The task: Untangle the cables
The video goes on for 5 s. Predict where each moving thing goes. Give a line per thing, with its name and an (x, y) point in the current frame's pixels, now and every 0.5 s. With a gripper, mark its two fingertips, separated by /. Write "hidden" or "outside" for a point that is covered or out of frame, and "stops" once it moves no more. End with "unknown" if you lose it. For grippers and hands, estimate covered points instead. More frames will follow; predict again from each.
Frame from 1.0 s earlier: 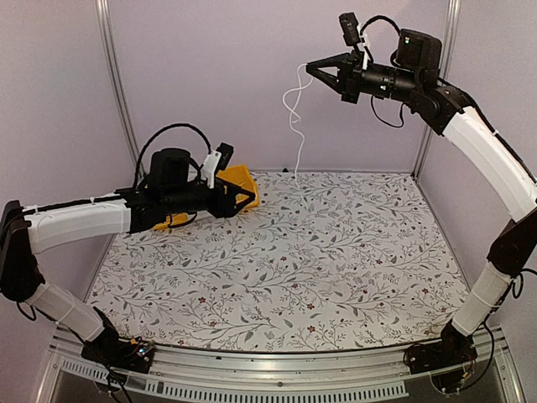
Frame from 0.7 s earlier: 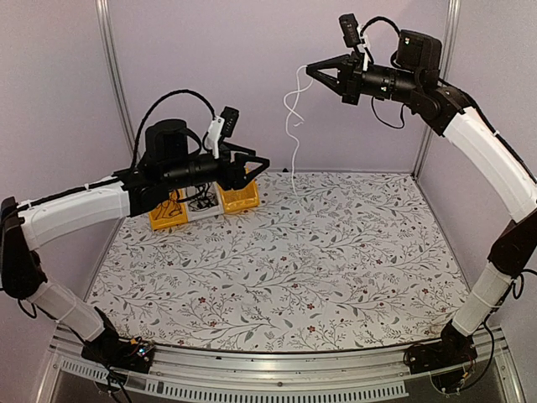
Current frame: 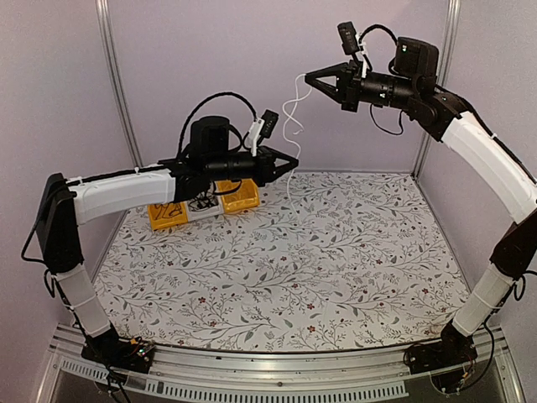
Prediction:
long white cable: (294, 134) (292, 149) (287, 142) (278, 101) (259, 104) (245, 146) (233, 166) (235, 175) (238, 183) (237, 189) (237, 187)
robot's left gripper: (296, 163)/(297, 163) (293, 135)/(293, 135) (288, 83)/(288, 83) (266, 26)/(266, 26) (244, 33)/(244, 33) (228, 89)/(228, 89) (225, 143)/(225, 143) (225, 129)/(225, 129) (231, 163)/(231, 163) (230, 175)/(235, 174) (211, 171)/(225, 169)
robot's right gripper: (308, 78)/(308, 78) (317, 185)/(327, 175) (291, 222)/(299, 205) (289, 229)/(290, 229) (297, 235)/(305, 229) (312, 219)/(319, 207) (318, 228)/(324, 215) (319, 228)/(325, 215) (317, 232)/(323, 220) (315, 237)/(321, 226) (310, 227)/(318, 217)

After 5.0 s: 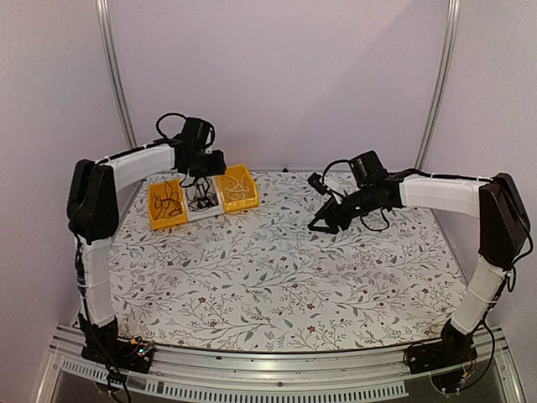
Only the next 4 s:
short white cable: (284, 238) (284, 238) (284, 238) (282, 232) (269, 195) (246, 161) (234, 154) (233, 178) (234, 184)
robot's left gripper: (211, 171)/(225, 169) (240, 188)/(253, 189) (245, 207)/(258, 207) (241, 213)/(254, 213) (225, 218)/(238, 218) (170, 207)/(185, 204) (150, 220)/(165, 216) (129, 223)/(145, 219) (118, 212)/(135, 206)
robot's right gripper: (310, 227)/(318, 217) (307, 237)/(315, 228) (294, 238)/(300, 228) (291, 240)/(293, 236) (277, 176)/(277, 176) (255, 153)/(255, 153) (240, 147)/(241, 147) (240, 178)/(241, 177) (236, 198)/(247, 181)

